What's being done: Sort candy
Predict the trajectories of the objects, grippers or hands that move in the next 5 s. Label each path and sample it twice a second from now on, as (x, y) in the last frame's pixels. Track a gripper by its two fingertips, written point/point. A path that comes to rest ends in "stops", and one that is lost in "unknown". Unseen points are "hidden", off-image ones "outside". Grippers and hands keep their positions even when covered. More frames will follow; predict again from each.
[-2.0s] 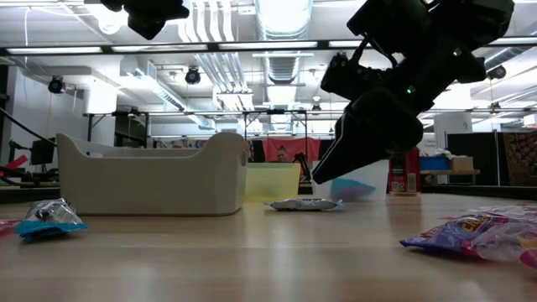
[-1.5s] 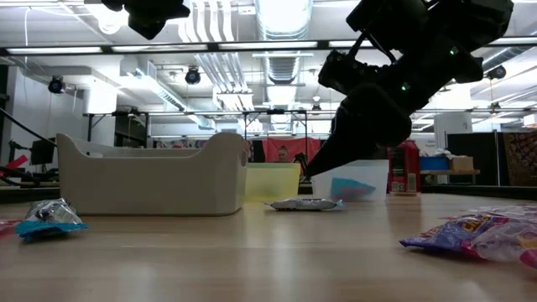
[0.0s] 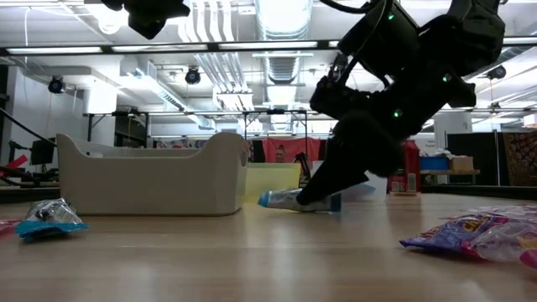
silver and blue candy bar: (300, 200) (281, 157) (262, 113) (250, 116) (251, 130) (262, 195) stops
robot's left gripper: (185, 11)/(181, 4) (185, 11)/(180, 4) (168, 5)/outside (123, 42)/(117, 32) (9, 30)/outside outside outside outside outside outside outside
robot's right gripper: (301, 200)/(301, 199) (291, 170)/(291, 170) (273, 87)/(273, 87) (254, 109)/(254, 109) (254, 124)/(254, 124) (252, 123)/(257, 121) (243, 99)/(249, 97) (239, 95)/(244, 93) (240, 96)/(245, 95) (232, 84)/(237, 83) (207, 46)/(206, 50)

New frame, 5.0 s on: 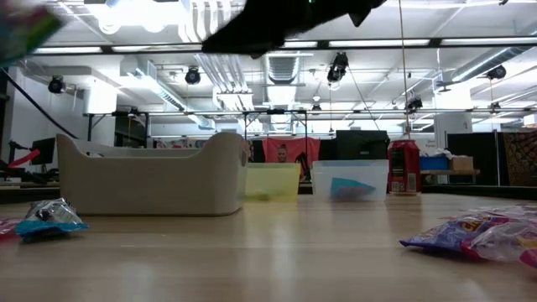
green and white candy packet: (20, 34) (171, 34) (193, 65) (206, 58) (219, 59) (227, 63) (301, 102) (337, 145) (331, 164) hidden hidden
robot's left gripper: outside (163, 47)/(163, 47) (184, 76)/(184, 76) (201, 61)/(201, 61) (204, 58)/(204, 58) (202, 61)/(205, 61) (197, 67)/(203, 66) (175, 41)/(177, 37) outside (151, 4)/outside (149, 12)/(148, 6)
robot's right gripper: (207, 46)/(206, 50) (204, 29)/(211, 34) (198, 7)/(208, 16) (203, 26)/(213, 34) (211, 36)/(211, 36) (220, 45)/(220, 45) (288, 79)/(288, 79) (333, 139)/(333, 139) (323, 154)/(323, 154) (330, 158)/(336, 158) (336, 140)/(346, 140)

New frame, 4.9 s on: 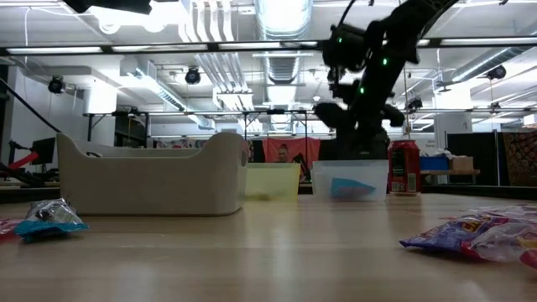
pink candy packet: (506, 212) (506, 212) (506, 212) (506, 212) (505, 213) (470, 191) (427, 198) (414, 211) (414, 211) (400, 213) (382, 187)
robot's left gripper: (150, 10)/(149, 4) (137, 19)/(131, 13) (140, 23)/(133, 21) (177, 31)/(174, 29) (188, 46)/(186, 44) (191, 44)/(189, 42) (200, 15)/(198, 12) (207, 27)/(205, 24) stops
robot's right gripper: (340, 149)/(350, 148) (331, 94)/(337, 104) (466, 141)/(452, 148) outside/(524, 190) outside/(515, 219) (505, 215)/(505, 215) (363, 92)/(363, 92) (385, 115)/(385, 115) (415, 202)/(402, 199) (412, 258)/(396, 241) (395, 263)/(394, 262)

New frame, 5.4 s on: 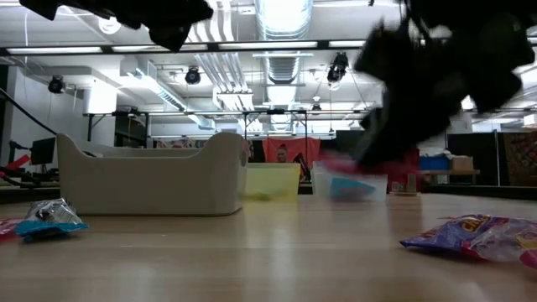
pink candy packet: (368, 165) hidden hidden hidden hidden (302, 2) (195, 83) (164, 145) hidden hidden hidden
robot's left gripper: (207, 14)/(204, 11) outside outside outside outside outside (177, 68)/(177, 68) (167, 143)/(167, 143) (182, 155)/(178, 155) (194, 119)/(187, 119) (201, 38)/(195, 31)
robot's right gripper: (357, 179)/(357, 179) outside outside outside outside outside (281, 1)/(283, 26) (281, 4)/(283, 28) (281, 6)/(283, 30) (273, 27)/(278, 48) (342, 92)/(345, 103)

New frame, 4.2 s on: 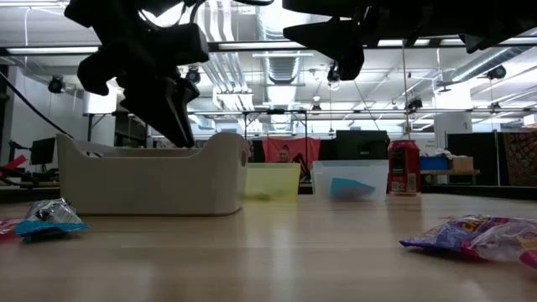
pink candy packet: hidden hidden hidden hidden hidden hidden hidden hidden (445, 42) (315, 12) (286, 6)
robot's left gripper: (189, 145)/(183, 145) (199, 88)/(192, 86) (198, 21)/(192, 12) (196, 11)/(189, 3) (196, 9)/(190, 1) (196, 11)/(190, 2) (196, 11)/(190, 2) (196, 11)/(190, 2) (201, 9)/outside (220, 5)/outside outside
robot's right gripper: (281, 8)/(283, 32) (289, 72)/(296, 85) (379, 88)/(374, 105) outside outside outside outside outside (438, 50)/(437, 53) (300, 11)/(300, 13) outside

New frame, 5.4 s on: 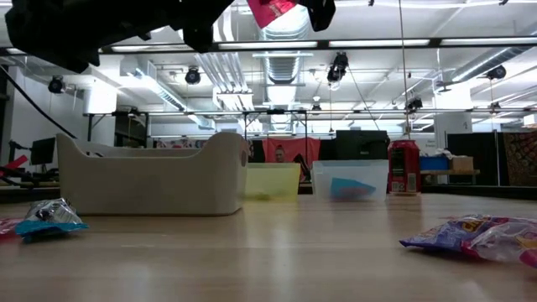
pink candy packet: (268, 3) (266, 5) (249, 23) (189, 87) (155, 134) (162, 157) (161, 162) hidden hidden hidden hidden
robot's left gripper: outside outside (238, 9)/(238, 9) (166, 96)/(166, 96) (152, 138)/(152, 138) (152, 166)/(152, 166) (158, 162)/(148, 166) (156, 140)/(140, 143) (192, 49)/(178, 40) (199, 20)/(187, 5) (204, 12)/outside
robot's right gripper: outside outside outside (271, 1)/(274, 11) (272, 5)/(275, 14) (273, 6)/(275, 16) (275, 12)/(278, 21) (279, 20)/(282, 31) (325, 34)/(324, 51) (402, 58)/(389, 77) (463, 118)/(443, 129)

